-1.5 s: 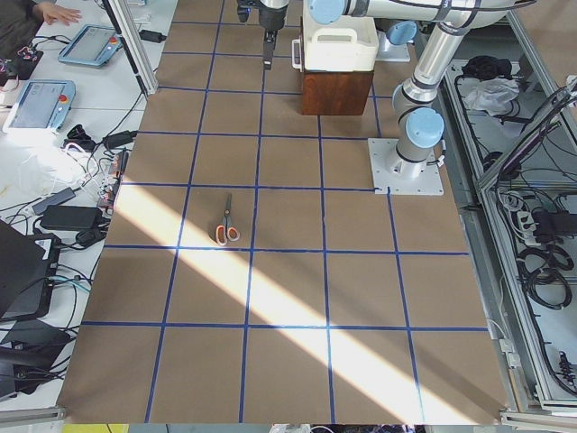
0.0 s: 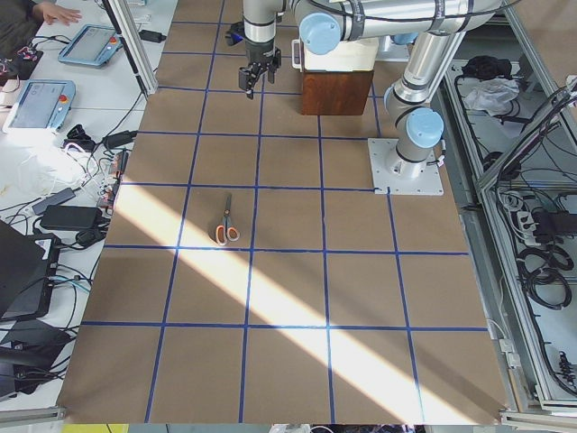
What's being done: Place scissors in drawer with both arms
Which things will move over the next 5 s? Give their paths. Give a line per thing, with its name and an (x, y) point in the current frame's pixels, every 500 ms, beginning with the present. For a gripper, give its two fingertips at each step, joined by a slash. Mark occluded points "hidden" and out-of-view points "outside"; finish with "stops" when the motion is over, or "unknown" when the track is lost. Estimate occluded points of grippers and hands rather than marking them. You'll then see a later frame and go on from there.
orange-handled scissors: (227, 223) (227, 223) (227, 223) (227, 223) (227, 223) (227, 223) (227, 223) (227, 223) (227, 223) (221, 213) (217, 192)
wooden drawer with white handle: (320, 61) (320, 61) (320, 61) (320, 61) (320, 61) (320, 61) (320, 61) (320, 61) (317, 61) (314, 61) (305, 61)
robot's left gripper: (251, 98)/(270, 83) (244, 131)/(268, 119) (229, 164)/(257, 158) (222, 192)/(249, 190) (219, 210)/(244, 209) (217, 219)/(241, 219) (218, 221)/(242, 221) (221, 222)/(240, 223) (224, 222)/(234, 222) (220, 212)/(230, 213) (215, 190)/(225, 192)
robot's right gripper: (278, 24)/(266, 16) (281, 31)/(262, 28) (285, 40)/(266, 44) (290, 48)/(271, 55) (295, 51)/(276, 59) (296, 53)/(278, 61) (296, 55)/(279, 63) (295, 56)/(280, 63) (293, 57)/(281, 63) (290, 58)/(279, 63) (280, 61)/(269, 65)

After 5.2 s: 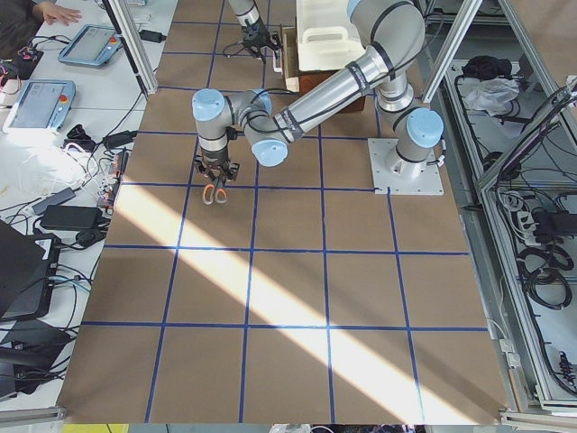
orange-handled scissors: (215, 183) (217, 179) (217, 174) (218, 168) (219, 162) (221, 153) (226, 138) (231, 123) (244, 97) (268, 59) (282, 56)
wooden drawer with white handle: (302, 61) (297, 61) (292, 61) (287, 61) (283, 61) stops
robot's left gripper: (215, 184)/(225, 186) (216, 176)/(227, 178) (217, 174)/(227, 177) (216, 169)/(227, 172) (218, 161)/(228, 163) (220, 154)/(230, 156) (223, 140)/(234, 142) (232, 115)/(242, 117) (249, 78)/(259, 79) (269, 59)/(278, 59) (279, 57)/(288, 57)
robot's right gripper: (278, 61)/(267, 65) (272, 62)/(262, 65) (266, 62)/(256, 65) (261, 63)/(251, 66) (257, 63)/(246, 66) (255, 63)/(244, 65) (257, 51)/(238, 53) (263, 21)/(243, 19) outside outside outside

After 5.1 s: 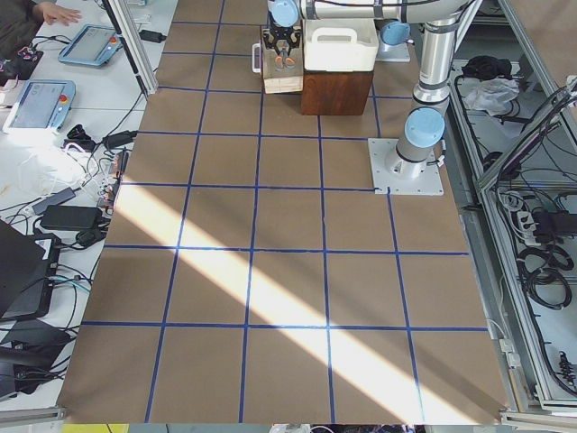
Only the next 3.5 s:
orange-handled scissors: (284, 55) (285, 60) (285, 66) stops
robot's left gripper: (280, 58)/(289, 58) (283, 61)/(291, 61) (283, 64)/(292, 63) (277, 59)/(296, 57) (269, 43)/(288, 37) (259, 40)/(275, 26) (253, 59)/(261, 41) (258, 74)/(262, 56)

